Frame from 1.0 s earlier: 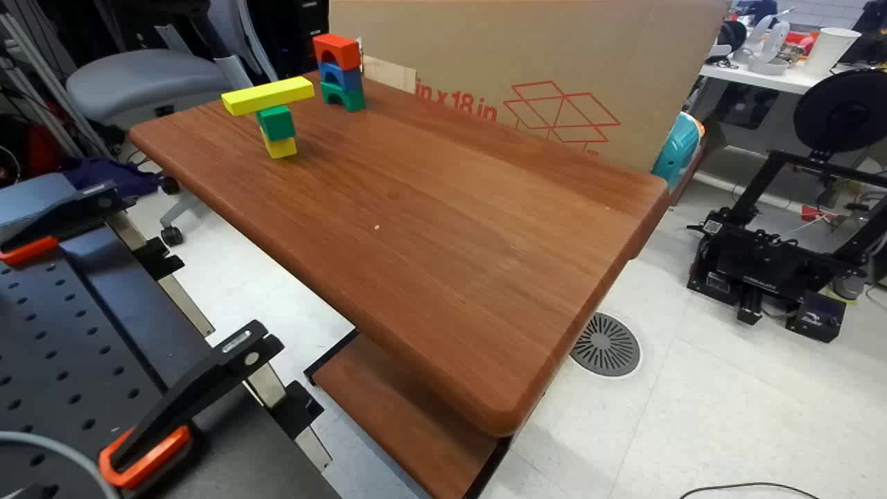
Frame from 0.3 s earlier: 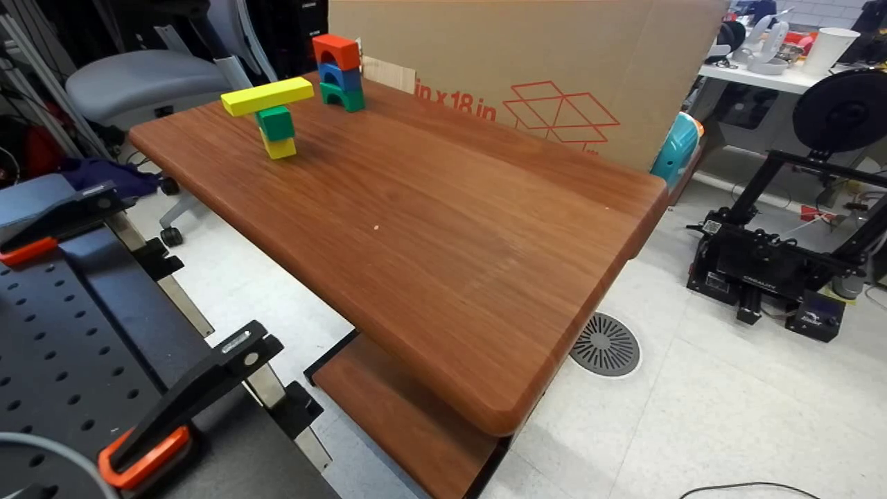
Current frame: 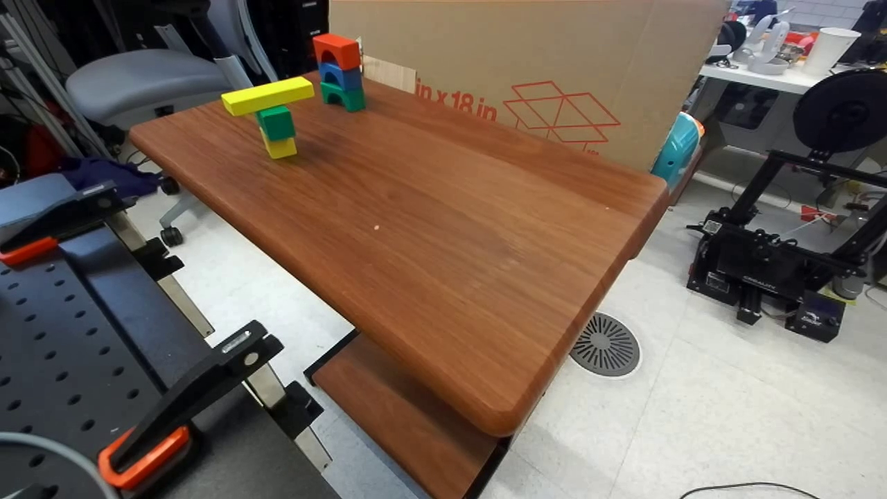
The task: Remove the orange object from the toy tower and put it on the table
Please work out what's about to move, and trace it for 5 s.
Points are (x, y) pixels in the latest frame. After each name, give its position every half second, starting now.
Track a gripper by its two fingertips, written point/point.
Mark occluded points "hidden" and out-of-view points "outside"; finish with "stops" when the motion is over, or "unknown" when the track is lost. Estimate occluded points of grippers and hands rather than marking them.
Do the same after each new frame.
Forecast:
orange arch block: (337, 51) (337, 51) (337, 51) (337, 51) (337, 51) (337, 51) (337, 51) (337, 48) (361, 55) (398, 66) (435, 78)
robot gripper: outside outside outside outside outside outside (306, 30)/(351, 43) (313, 40)/(349, 51) (337, 51)/(375, 62) (371, 63)/(416, 75) (405, 75)/(457, 87)

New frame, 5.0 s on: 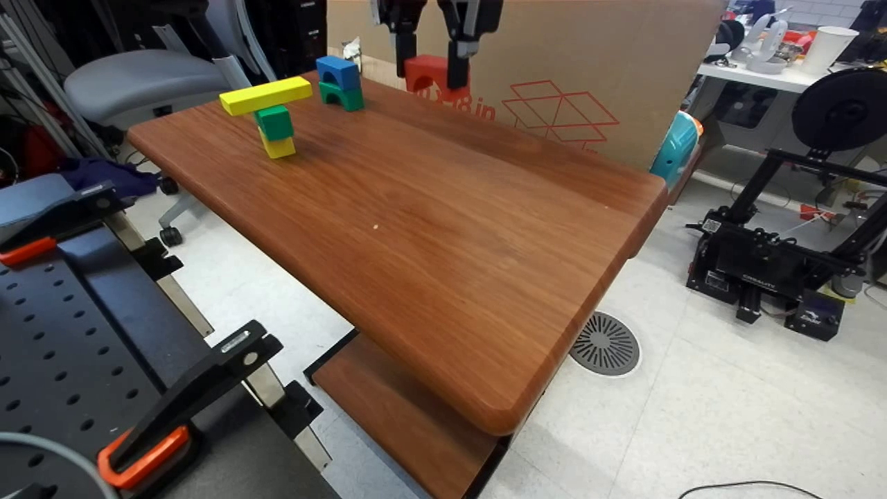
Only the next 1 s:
orange arch block: (435, 78) (443, 142) (452, 146)
robot gripper: (405, 75)/(457, 87) (416, 137)/(462, 153) (423, 139)/(471, 154)

